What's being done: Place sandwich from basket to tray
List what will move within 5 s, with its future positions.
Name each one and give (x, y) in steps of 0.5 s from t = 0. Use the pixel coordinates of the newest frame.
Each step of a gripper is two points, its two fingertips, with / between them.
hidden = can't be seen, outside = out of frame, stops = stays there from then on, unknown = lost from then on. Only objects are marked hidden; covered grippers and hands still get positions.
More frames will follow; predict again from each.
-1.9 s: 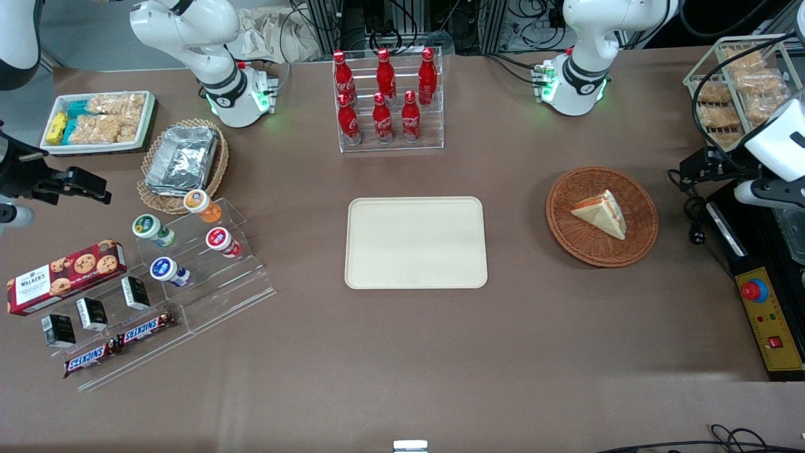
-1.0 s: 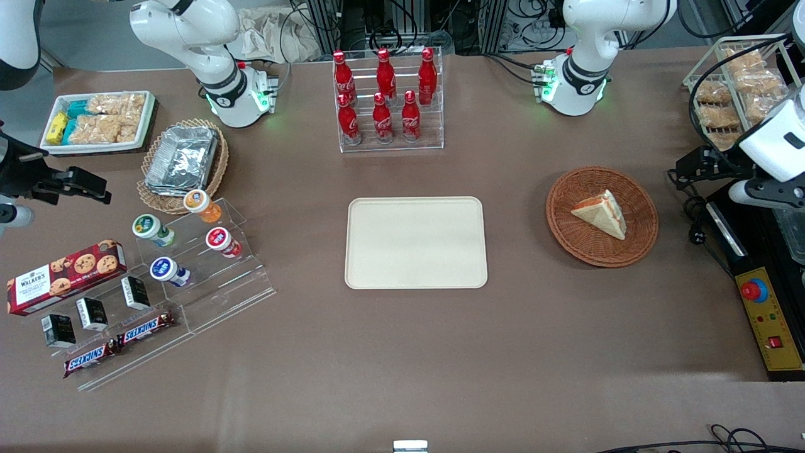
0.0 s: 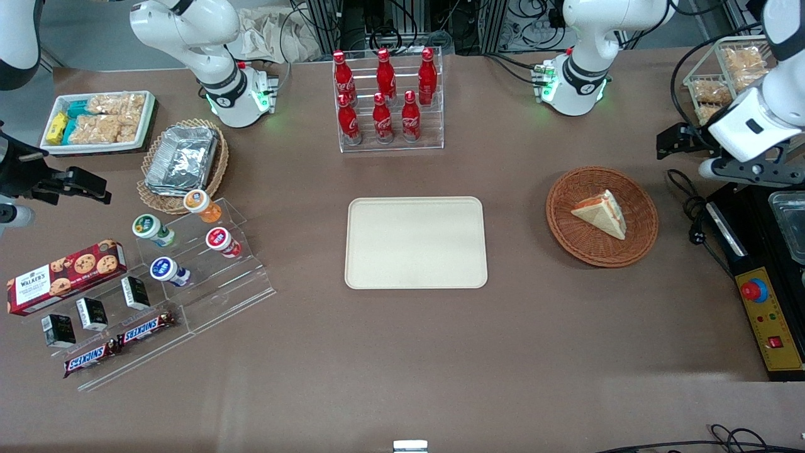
triangular sandwich: (601, 214) (601, 214) (601, 214) (601, 214) (601, 214) (601, 214) (602, 214) (603, 215) (608, 213) (620, 211) (615, 213)
gripper: (658, 155)/(706, 160) (636, 155)/(677, 150) (618, 175)/(651, 160) (606, 200)/(630, 177) (598, 211)/(616, 184) (595, 217)/(609, 189) (593, 221)/(606, 193) (596, 216)/(602, 202) (601, 212)/(604, 204) (620, 208)/(624, 199) (616, 206)/(624, 199)

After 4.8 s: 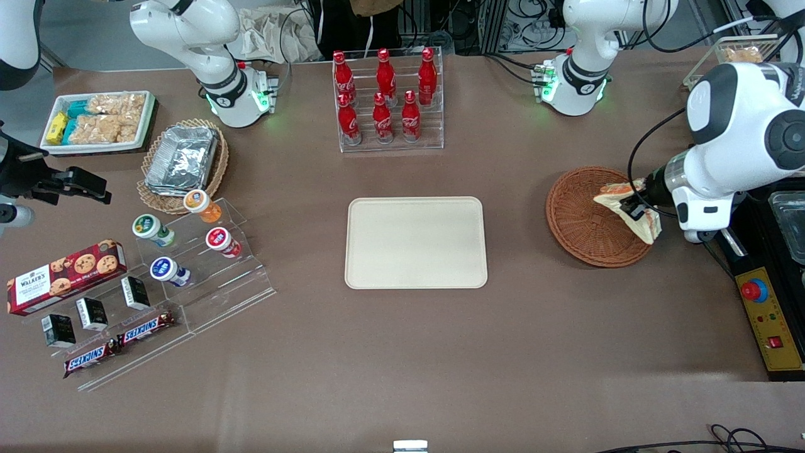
triangular sandwich: (631, 210) (586, 218) (541, 226) (496, 234) (486, 236) (475, 239) stops
gripper: (625, 206)/(631, 199) (577, 204)/(587, 198) (516, 202)/(526, 199) (488, 219)/(499, 216) (471, 227)/(481, 225) (467, 230)/(477, 228) (461, 231)/(478, 229) (455, 238)/(488, 234) (481, 246)/(518, 239) (539, 241)/(581, 237) (606, 231)/(653, 231)

